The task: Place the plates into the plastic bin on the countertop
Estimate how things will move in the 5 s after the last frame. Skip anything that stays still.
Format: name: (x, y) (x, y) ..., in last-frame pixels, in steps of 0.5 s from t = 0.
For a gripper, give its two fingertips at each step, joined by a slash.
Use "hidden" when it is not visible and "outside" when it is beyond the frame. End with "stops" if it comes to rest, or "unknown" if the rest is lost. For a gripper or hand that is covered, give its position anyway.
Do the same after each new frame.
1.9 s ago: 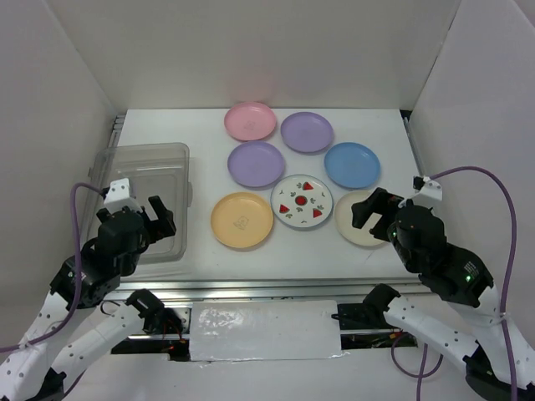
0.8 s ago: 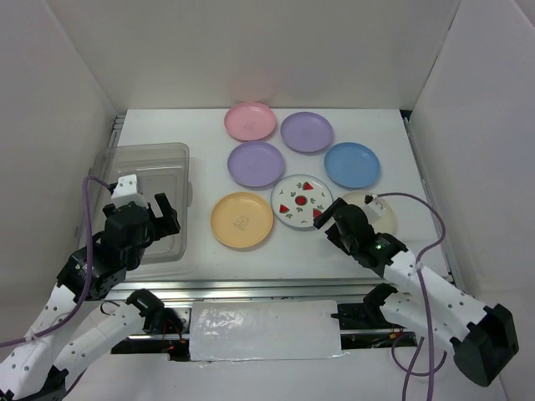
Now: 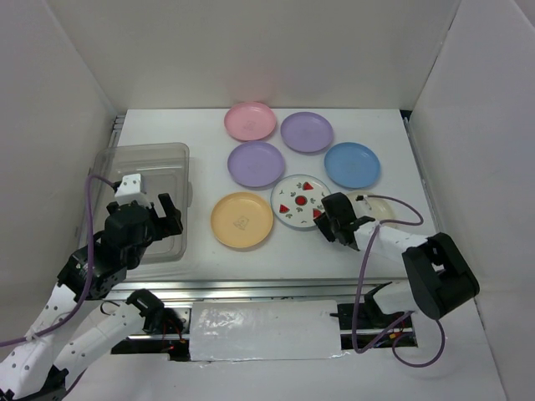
white watermelon-pattern plate: (302, 201) (300, 201) (301, 196) (251, 220) (238, 225) (221, 220) (182, 188) (143, 174) (139, 190) (141, 190) (144, 187)
robot's left gripper: (148, 216)/(180, 211) (148, 216)/(180, 211) (150, 215)/(181, 211) (183, 214)/(211, 220) (197, 218)/(210, 221) (198, 215)/(198, 215) (161, 201)/(161, 201) (113, 187)/(113, 187) (122, 211)/(122, 211) (119, 206)/(123, 192) (119, 196)/(132, 172)
robot's right gripper: (317, 221)/(323, 229) (319, 222)/(319, 222) (332, 216)/(332, 216) (287, 221)/(287, 221) (269, 222)/(269, 222) (262, 217)/(273, 216) (280, 189)/(297, 195) (289, 193)/(304, 198) (286, 199)/(301, 203) (278, 203)/(293, 208) (273, 207)/(288, 211)

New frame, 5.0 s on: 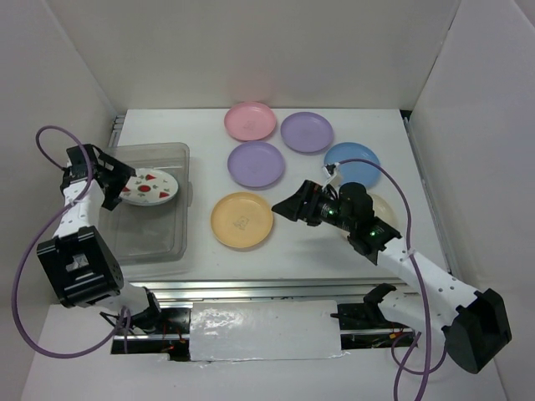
yellow plate: (242, 220) (242, 220) (240, 220) (234, 220) (234, 210) (172, 180) (140, 182) (143, 189) stops
purple plate: (256, 164) (256, 164) (256, 164) (256, 164) (256, 164) (256, 164) (256, 164) (256, 164) (256, 166) (257, 176) (248, 181)
robot's left gripper: (120, 199)/(133, 175) (120, 202)/(138, 180) (117, 199)/(145, 182) (146, 211)/(173, 200) (204, 207)/(205, 207) (145, 181)/(145, 181) (114, 197)/(114, 197) (114, 204)/(129, 180) (113, 198)/(138, 179) (139, 203)/(164, 189) (200, 187)/(218, 183)
robot's right gripper: (273, 207)/(288, 211) (269, 204)/(288, 210) (263, 217)/(277, 222) (268, 224)/(268, 224) (272, 214)/(272, 214) (280, 197)/(303, 208) (279, 204)/(301, 216) (278, 192)/(299, 204) (272, 167)/(287, 180) (286, 186)/(286, 186) (280, 187)/(280, 187)

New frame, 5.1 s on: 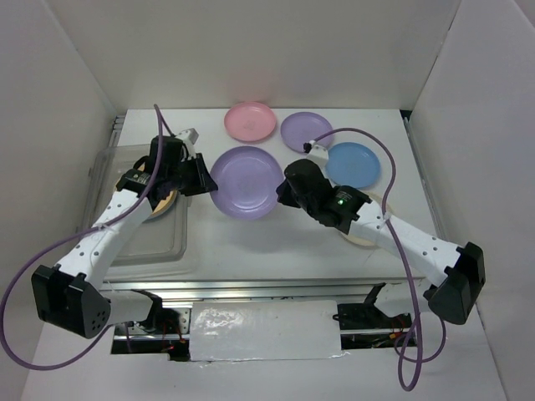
purple plate: (247, 182) (219, 167) (137, 183) (144, 190) stops
cream plate: (364, 218) (364, 218) (364, 218) (364, 218) (364, 218) (357, 216) (342, 211) (294, 202) (269, 187) (164, 173) (142, 185)
robot's left gripper: (210, 187)/(216, 186) (187, 178)/(187, 178) (121, 207)/(121, 207) (121, 213)/(134, 189) (130, 195)/(153, 177) (163, 193)/(189, 183) (175, 190)/(201, 182) (242, 201)/(266, 200) (244, 189)/(244, 189) (124, 184)/(124, 184) (120, 208)/(133, 184)
robot's right gripper: (280, 189)/(280, 189) (279, 190)/(306, 200) (318, 197)/(341, 208) (342, 200)/(363, 215) (372, 220)/(387, 245) (369, 232)/(377, 245) (364, 231)/(364, 231) (319, 213)/(319, 213) (300, 206)/(321, 220) (314, 206)/(334, 223) (313, 203)/(332, 219)

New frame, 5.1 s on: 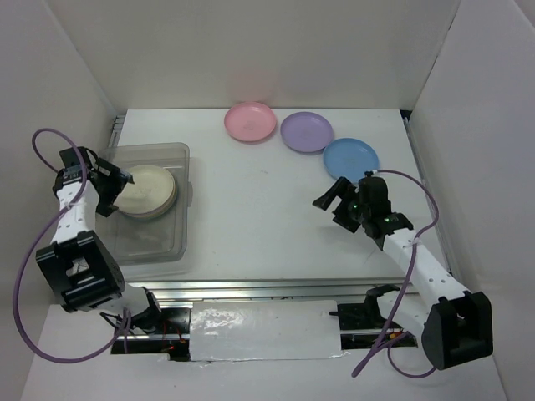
blue plate: (350, 160) (350, 160) (350, 160) (333, 166) (288, 185) (244, 180) (158, 164) (139, 180) (142, 187) stops
robot's left gripper: (116, 206)/(130, 183) (107, 207)/(127, 184) (148, 198)/(171, 186) (182, 195)/(206, 188) (244, 184)/(270, 183) (249, 181)/(249, 181) (114, 183)/(114, 183) (112, 203)/(122, 184) (107, 192)/(128, 170) (136, 206)/(161, 192) (138, 203)/(164, 191)
robot's right gripper: (315, 202)/(334, 218) (360, 184)/(374, 207) (362, 170)/(370, 185) (368, 193)/(368, 193) (316, 198)/(316, 198) (296, 198)/(316, 209) (303, 200)/(323, 212) (299, 200)/(318, 211) (310, 185)/(329, 201) (310, 141)/(324, 160) (316, 139)/(324, 150)

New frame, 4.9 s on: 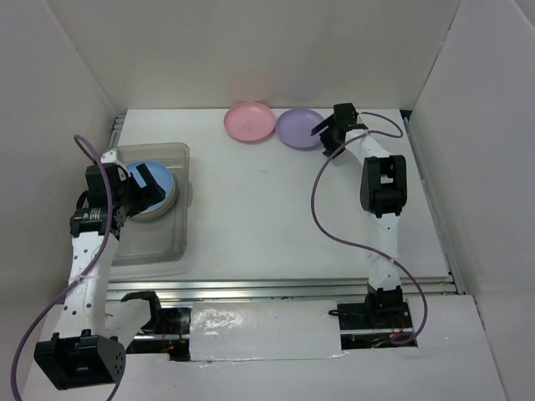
purple plate: (302, 128) (306, 129) (295, 160) (263, 184) (260, 181) (248, 184) (218, 168) (145, 168) (140, 186) stops
robot's left gripper: (137, 204)/(163, 191) (139, 203)/(165, 191) (170, 193)/(192, 184) (203, 187)/(224, 180) (200, 185)/(224, 176) (204, 184)/(226, 176) (202, 173)/(202, 173) (113, 183)/(113, 183) (106, 199)/(119, 174) (128, 186)/(149, 167) (206, 151)/(229, 139)
robot's right gripper: (313, 136)/(324, 152) (323, 148)/(323, 148) (324, 174)/(324, 174) (294, 194)/(294, 194) (291, 192)/(291, 192) (281, 194)/(281, 194) (260, 185)/(284, 196) (282, 190)/(303, 204) (285, 188)/(305, 202) (277, 162)/(295, 178) (311, 179)/(327, 198)

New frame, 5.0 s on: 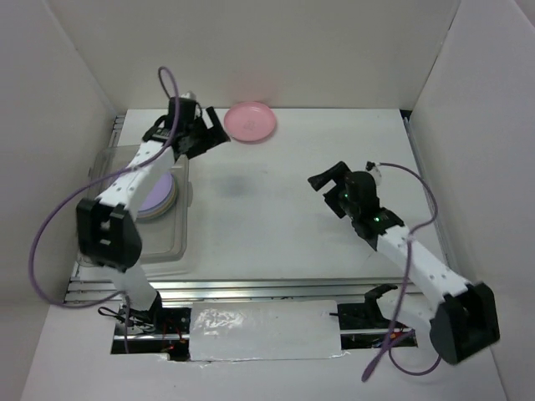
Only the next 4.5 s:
pink plate: (250, 121) (250, 121) (250, 121) (250, 121) (252, 123) (268, 120) (162, 151) (134, 177) (139, 186) (140, 183)
robot's left gripper: (206, 151)/(229, 139) (228, 158)/(246, 143) (237, 149)/(252, 132) (233, 144)/(244, 130) (234, 139)/(234, 139) (240, 135)/(240, 135) (133, 169)/(133, 169) (108, 200)/(108, 200) (101, 205)/(115, 180) (100, 207)/(125, 185)
robot's right gripper: (311, 179)/(327, 198) (322, 203)/(339, 217) (313, 217)/(332, 228) (317, 215)/(335, 225) (321, 214)/(338, 223) (322, 213)/(339, 221) (310, 217)/(328, 227) (312, 219)/(328, 227) (311, 220)/(328, 228) (341, 196)/(366, 204)

